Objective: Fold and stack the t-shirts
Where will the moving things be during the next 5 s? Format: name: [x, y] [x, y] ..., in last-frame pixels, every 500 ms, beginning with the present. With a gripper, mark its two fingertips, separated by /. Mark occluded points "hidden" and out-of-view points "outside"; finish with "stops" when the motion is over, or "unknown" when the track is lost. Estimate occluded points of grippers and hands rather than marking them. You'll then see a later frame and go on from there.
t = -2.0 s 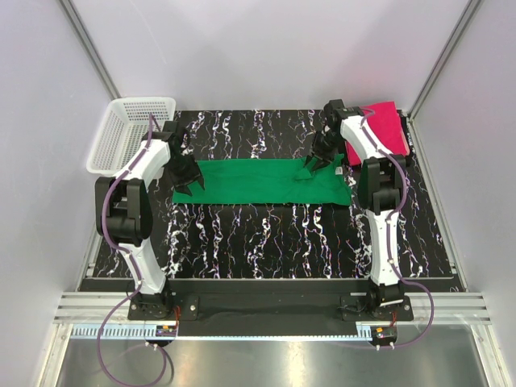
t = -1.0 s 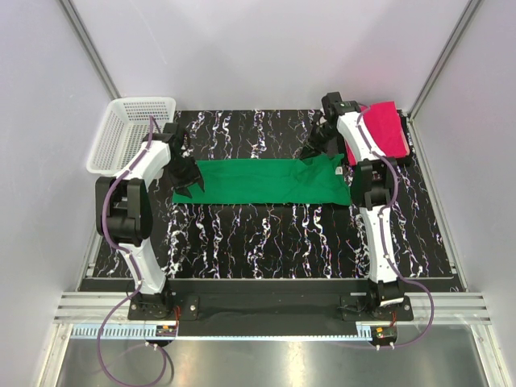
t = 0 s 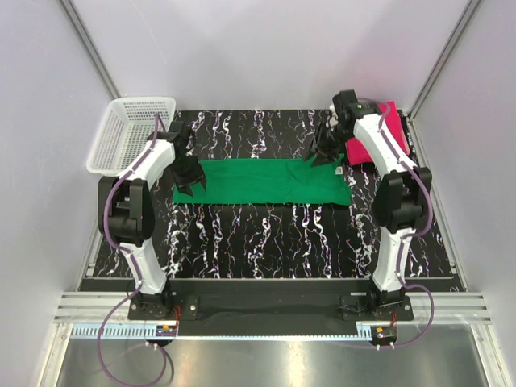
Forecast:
green t-shirt: [264, 181] [264, 181] [264, 181] [264, 181] [264, 181] [264, 181] [261, 185] [253, 188] [247, 190] stops
robot's left gripper: [194, 194]/[205, 189] [190, 182]/[204, 178] [208, 178]/[208, 178] [208, 189]/[208, 189] [208, 194]/[208, 194] [206, 202]/[206, 202] [208, 212]/[208, 212] [215, 229]/[215, 229] [237, 247]/[237, 247] [226, 231]/[232, 230] [208, 219]/[215, 217]
robot's right gripper: [304, 162]/[311, 166] [311, 191]/[311, 191] [311, 176]/[311, 176] [317, 187]/[317, 187] [321, 193]/[321, 193] [322, 195]/[322, 195] [321, 193]/[321, 193] [309, 176]/[309, 176] [303, 174]/[303, 174] [303, 172]/[305, 173] [308, 165]/[315, 168]

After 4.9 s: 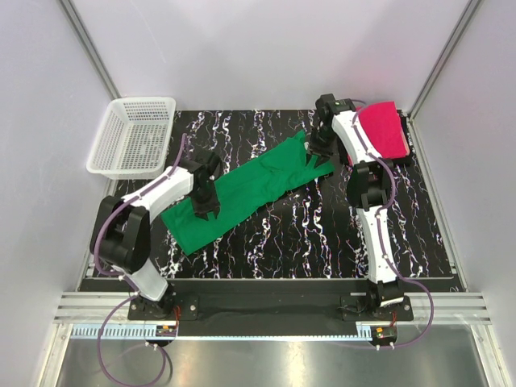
green t-shirt: [247, 190] [247, 190] [247, 192] [250, 199] [259, 205] stops
robot's left gripper: [208, 218]/[215, 217] [201, 223]/[209, 221] [203, 227]/[203, 227] [220, 244]/[220, 244] [245, 258]/[245, 258] [251, 257]/[258, 257] [230, 187]/[243, 184] [243, 160]/[254, 156] [256, 167]/[265, 163] [259, 172]/[267, 169] [260, 172]/[266, 170]
robot's right gripper: [308, 166]/[314, 168] [309, 169]/[315, 171] [312, 174]/[312, 174] [307, 168]/[307, 168] [299, 162]/[299, 162] [301, 154]/[305, 157] [292, 157]/[296, 159] [277, 235]/[284, 238] [261, 249]/[269, 251] [254, 263]/[262, 265] [257, 267]/[257, 267]

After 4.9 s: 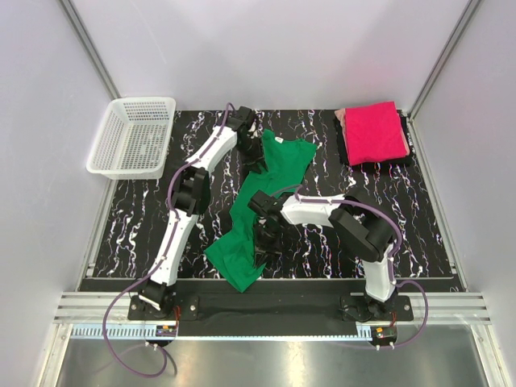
green t-shirt: [260, 208] [257, 204] [262, 197] [263, 198] [264, 203] [265, 204] [266, 201] stops
robot's left gripper: [260, 172]/[267, 170] [248, 168]/[253, 166] [238, 165]/[243, 163] [239, 166]/[243, 163] [252, 169]/[256, 167] [249, 168]/[254, 166] [250, 164]/[254, 162] [238, 170]/[247, 166] [223, 220]/[235, 219] [228, 245]/[240, 244] [241, 252]/[250, 253]
robot's right gripper: [256, 267]/[256, 267] [267, 258]/[267, 258] [289, 242]/[289, 242] [290, 247]/[290, 247] [283, 259]/[283, 259] [284, 258]/[284, 258] [286, 246]/[286, 246] [290, 235]/[293, 235] [294, 233]/[302, 234] [290, 236]/[297, 237] [284, 250]/[291, 251]

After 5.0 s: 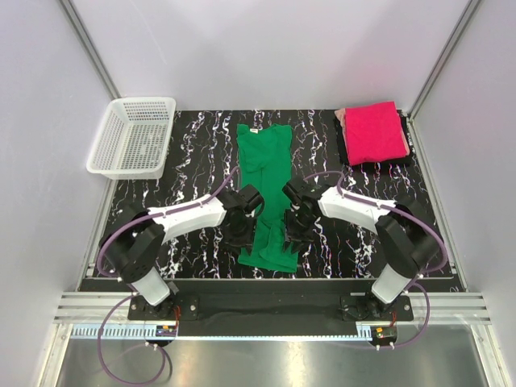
robot's left gripper: [241, 252]/[250, 253] [245, 254]/[248, 254] [243, 260]/[245, 260] [244, 265]/[245, 265] [236, 269]/[246, 270] [222, 231]/[244, 230] [194, 245]/[223, 241] [199, 247]/[229, 244] [223, 250]/[253, 251] [224, 245]/[254, 245] [221, 241]/[251, 238]
robot's right gripper: [284, 251]/[291, 252] [287, 255]/[287, 255] [290, 262]/[290, 262] [290, 266]/[290, 266] [291, 269]/[295, 269] [287, 227]/[314, 231] [292, 240]/[316, 248] [274, 258]/[300, 269] [281, 239]/[308, 251] [289, 233]/[310, 241] [288, 230]/[303, 231]

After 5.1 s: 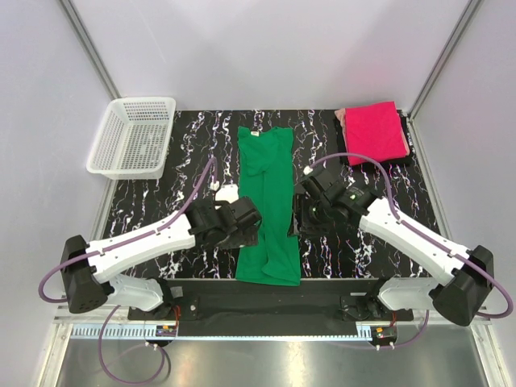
robot's left gripper: [220, 242]/[251, 239] [207, 249]/[236, 245] [214, 252]/[243, 249] [219, 250]/[248, 247] [219, 246]/[249, 243] [219, 241]/[249, 239] [218, 241]/[248, 240] stops
robot's right gripper: [289, 235]/[303, 236] [300, 251]/[313, 252] [309, 247]/[312, 248] [296, 248]/[324, 252] [293, 250]/[318, 259] [297, 231]/[322, 238] [306, 227]/[331, 235] [305, 225]/[330, 234] [295, 219]/[316, 226] [296, 221]/[319, 227] [286, 231]/[309, 238]

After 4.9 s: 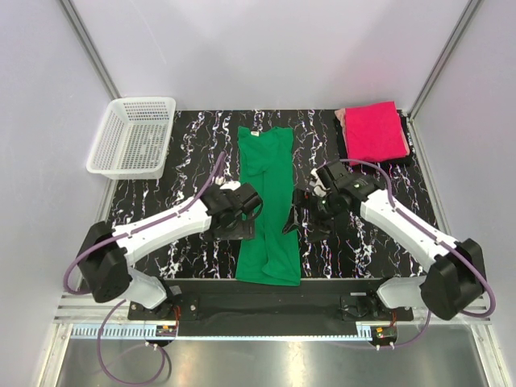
robot's left gripper: [217, 238]/[246, 237] [213, 249]/[242, 246] [216, 260]/[243, 253] [264, 175]/[264, 175] [250, 151]/[250, 151] [252, 150]/[252, 150] [251, 154]/[251, 154] [252, 153]/[252, 153] [253, 149]/[253, 149] [250, 147]/[258, 140] [220, 176]/[239, 162]
robot's right gripper: [284, 232]/[307, 240] [297, 239]/[319, 247] [303, 253]/[326, 260] [284, 177]/[284, 177] [285, 145]/[285, 145] [283, 154]/[283, 154] [284, 158]/[284, 158] [285, 156]/[285, 156] [288, 152]/[288, 152] [286, 147]/[287, 148] [297, 160]/[301, 163]

